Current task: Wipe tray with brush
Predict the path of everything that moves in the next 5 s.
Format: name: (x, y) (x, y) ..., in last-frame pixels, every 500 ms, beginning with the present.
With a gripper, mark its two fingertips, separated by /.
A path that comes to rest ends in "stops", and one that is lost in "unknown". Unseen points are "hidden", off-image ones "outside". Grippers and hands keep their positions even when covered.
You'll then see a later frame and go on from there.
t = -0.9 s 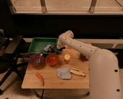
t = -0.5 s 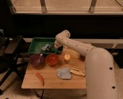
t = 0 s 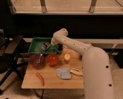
black dish brush: (50, 45) (50, 46) (54, 50) (53, 48) (53, 49) (56, 51) (55, 48) (52, 48) (54, 49) (54, 46) (51, 47)
robot's right gripper: (53, 43)/(54, 42) (53, 44)/(53, 43) (57, 47)/(58, 47) (57, 45)/(57, 45) (54, 46)/(54, 46) (58, 48)/(58, 47) (59, 45)/(59, 45) (54, 46)/(55, 45) (57, 47)/(58, 47) (57, 44)/(58, 43) (54, 45)/(55, 45)

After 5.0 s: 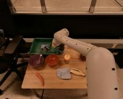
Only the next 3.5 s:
black dish brush: (51, 47) (54, 50) (54, 48) (51, 48) (54, 49) (53, 47) (51, 47) (54, 49)
blue sponge: (46, 47) (46, 47) (45, 47) (44, 46) stops
robot's right gripper: (54, 45)/(55, 45) (59, 48)/(59, 47) (58, 45)/(58, 44) (53, 46)/(53, 46) (58, 48)/(58, 47) (56, 44)/(56, 43) (53, 46)/(53, 45) (57, 47)/(57, 46)

